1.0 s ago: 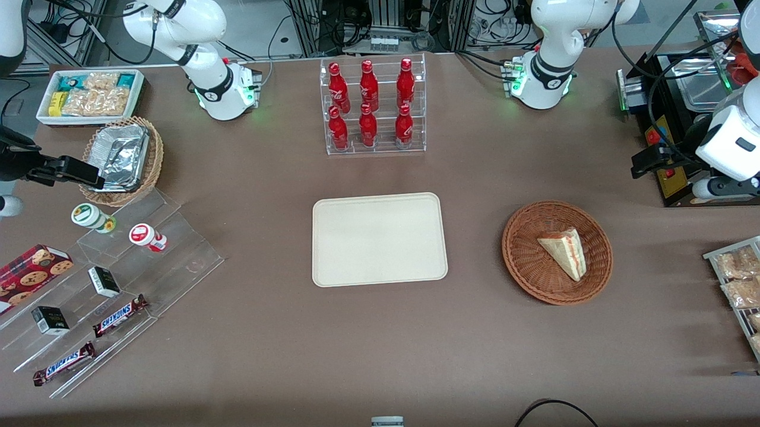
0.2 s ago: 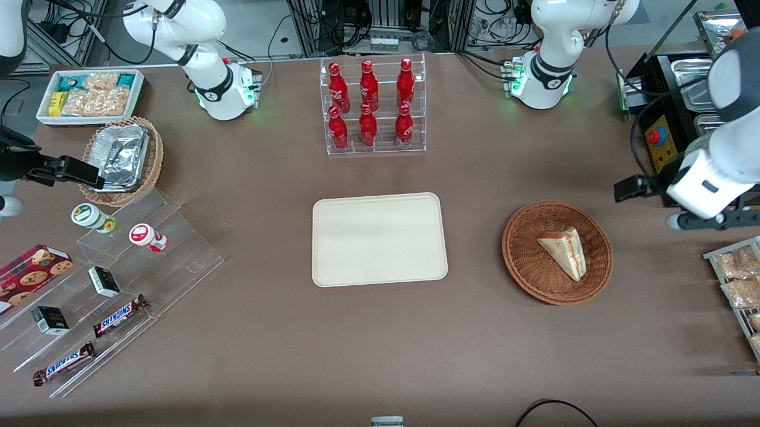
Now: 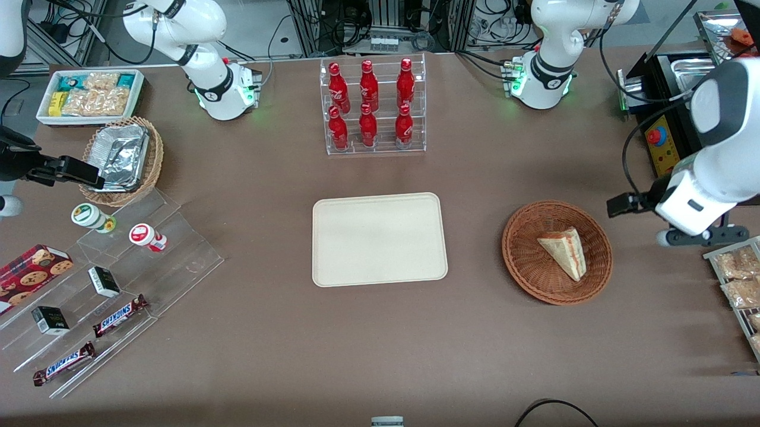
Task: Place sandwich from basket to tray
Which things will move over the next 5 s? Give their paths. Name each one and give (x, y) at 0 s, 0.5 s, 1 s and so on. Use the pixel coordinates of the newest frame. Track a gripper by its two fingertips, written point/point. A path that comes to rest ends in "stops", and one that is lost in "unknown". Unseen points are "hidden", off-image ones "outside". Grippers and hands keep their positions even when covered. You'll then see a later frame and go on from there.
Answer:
triangular sandwich: (565, 251) (565, 251) (565, 251) (565, 251) (565, 251) (565, 251) (566, 250) (566, 249) (554, 248) (509, 250) (458, 251)
gripper: (611, 213)/(654, 210) (602, 242)/(641, 238) (595, 243)/(632, 238) (579, 248)/(610, 234) (568, 243)/(592, 223) (562, 248)/(586, 228) (557, 253)/(579, 233) (557, 248)/(572, 236) (561, 235)/(568, 231) (517, 227)/(523, 226) (454, 232)/(459, 231)

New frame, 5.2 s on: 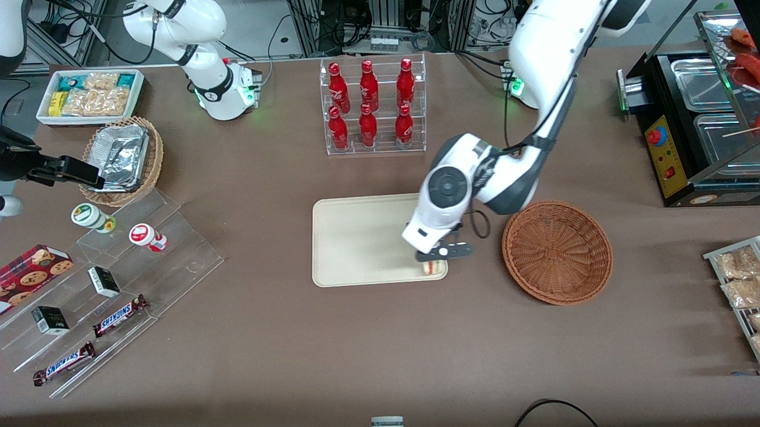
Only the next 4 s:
triangular sandwich: (431, 251) (402, 248) (382, 244) stops
gripper: (429, 234)/(434, 233) (387, 232)/(392, 232) (379, 228)/(383, 228) (377, 226)/(382, 225) (372, 229)/(386, 226) (362, 224)/(395, 218) (392, 214)/(430, 207) (445, 224)/(485, 218) (503, 212)/(545, 210)

